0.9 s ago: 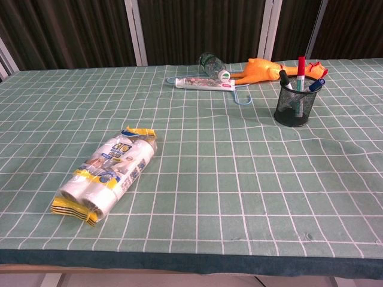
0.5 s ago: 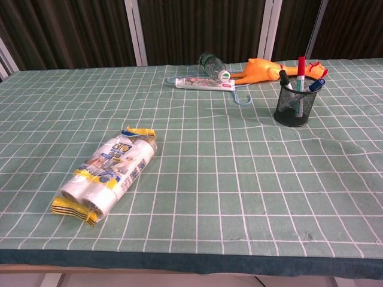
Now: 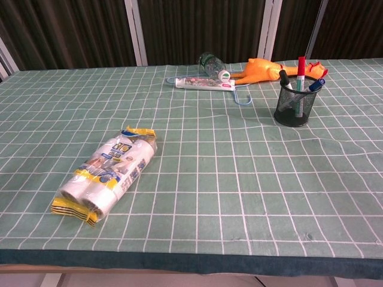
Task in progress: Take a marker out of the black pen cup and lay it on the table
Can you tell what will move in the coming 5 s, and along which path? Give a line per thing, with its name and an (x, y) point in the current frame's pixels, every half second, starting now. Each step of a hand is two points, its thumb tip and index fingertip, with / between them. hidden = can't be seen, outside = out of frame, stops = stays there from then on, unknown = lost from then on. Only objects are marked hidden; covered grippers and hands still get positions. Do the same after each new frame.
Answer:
white marker with blue cap: (302, 96) (302, 96) (302, 96) (302, 96) (302, 96) (302, 95) (303, 95) (303, 84) (281, 45) (240, 80) (246, 127)
right robot hand: outside (349, 77)/(345, 55) (334, 83)/(330, 67) (323, 88)/(319, 76) (319, 91)/(316, 79) (318, 88)/(317, 80) (319, 85)/(318, 77) (319, 75)/(317, 65) (297, 33)/(299, 18) (256, 65)/(253, 55) (268, 109)/(264, 102)

